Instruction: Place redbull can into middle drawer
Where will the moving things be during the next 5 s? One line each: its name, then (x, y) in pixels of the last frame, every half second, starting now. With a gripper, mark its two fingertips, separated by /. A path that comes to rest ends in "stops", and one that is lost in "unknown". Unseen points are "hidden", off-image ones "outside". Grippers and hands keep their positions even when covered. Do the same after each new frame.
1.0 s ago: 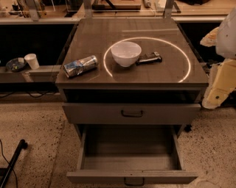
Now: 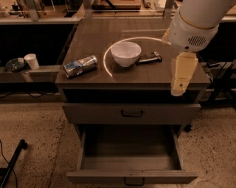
robot gripper with yellow fingers: (177, 94)/(163, 40) (174, 93)/(159, 39) (158, 91)/(141, 38) (140, 91)/(122, 41) (132, 93)/(112, 48) (124, 84)/(100, 45) (118, 77)/(91, 42) (112, 74)/(87, 42) (107, 72)/(83, 42) (100, 73)/(82, 49) (94, 74)/(82, 57)

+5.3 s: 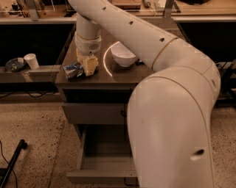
blue and silver Red Bull can: (81, 69) (84, 73) (91, 91) (97, 109) (99, 122) (107, 137) (112, 142) (114, 142) (119, 142) (122, 142) (125, 145)
robot gripper with yellow fingers: (89, 75)/(81, 62) (93, 79)/(86, 66) (99, 99)/(93, 84) (104, 116)/(99, 101) (106, 130)/(101, 115) (114, 144)/(109, 130) (118, 149)/(114, 135) (120, 150)/(117, 135) (124, 150)/(122, 135) (127, 150)/(125, 136) (130, 153)/(128, 139)

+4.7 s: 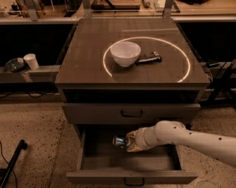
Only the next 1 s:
blue and silver Red Bull can: (124, 142) (126, 146) (128, 150)
robot gripper with yellow fingers: (128, 151)/(126, 136) (130, 154)/(129, 140) (133, 158)/(131, 144)

